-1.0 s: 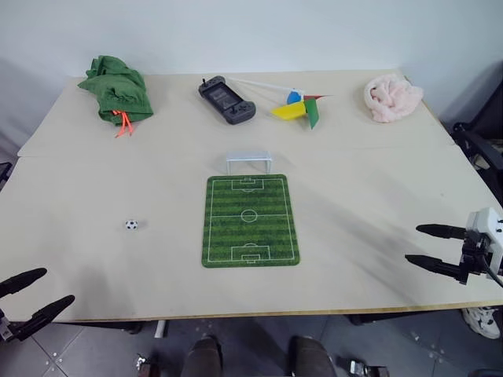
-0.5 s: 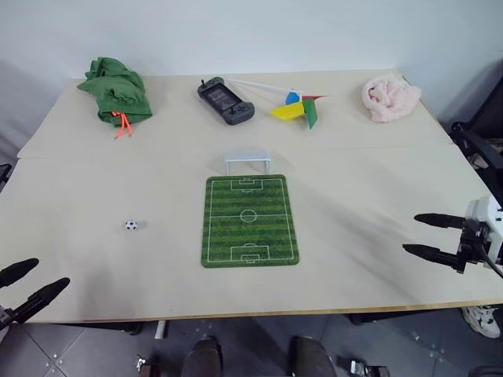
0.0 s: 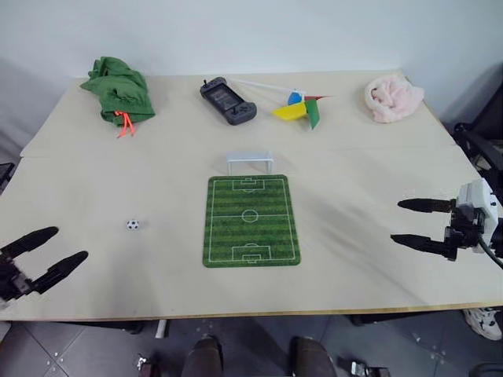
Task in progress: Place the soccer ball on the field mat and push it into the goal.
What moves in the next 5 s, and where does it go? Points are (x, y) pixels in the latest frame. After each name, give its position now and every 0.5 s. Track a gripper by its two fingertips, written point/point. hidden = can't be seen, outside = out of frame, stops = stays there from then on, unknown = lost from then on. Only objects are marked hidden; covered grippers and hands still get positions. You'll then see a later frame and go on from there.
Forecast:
small black and white soccer ball: (133, 225) (132, 225) (135, 223) (136, 222) (153, 214) (199, 214) (249, 242) (255, 249) stops
left gripper: (58, 229)/(88, 253) (100, 210)/(124, 232) (130, 206)/(150, 226) (140, 211)/(152, 225) (162, 207)/(167, 217) (210, 209)/(213, 221) (260, 239)/(261, 253) (266, 245)/(266, 258) (268, 244)/(268, 261) (266, 236)/(266, 274) (259, 214)/(258, 251)
right gripper: (398, 203)/(391, 236) (362, 210)/(360, 251) (367, 219)/(362, 259) (375, 217)/(369, 257) (376, 216)/(371, 258) (379, 228)/(378, 273) (395, 257)/(397, 301) (393, 258)/(395, 302) (392, 257)/(394, 301) (393, 248)/(394, 291) (396, 237)/(395, 280)

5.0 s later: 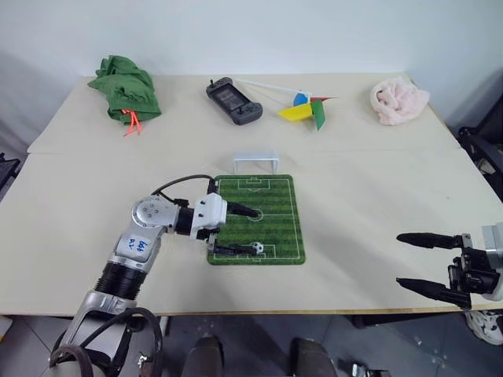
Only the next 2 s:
small black and white soccer ball: (258, 247) (259, 248) (262, 241) (266, 232) (262, 172)
left gripper: (259, 214)/(258, 251) (266, 274)/(265, 281) (268, 260)/(267, 267) (271, 240)/(270, 245) (247, 198)/(249, 202)
right gripper: (396, 237)/(395, 280) (407, 251)/(407, 291) (420, 262)/(418, 303) (424, 265)/(421, 308) (421, 250)/(417, 290)

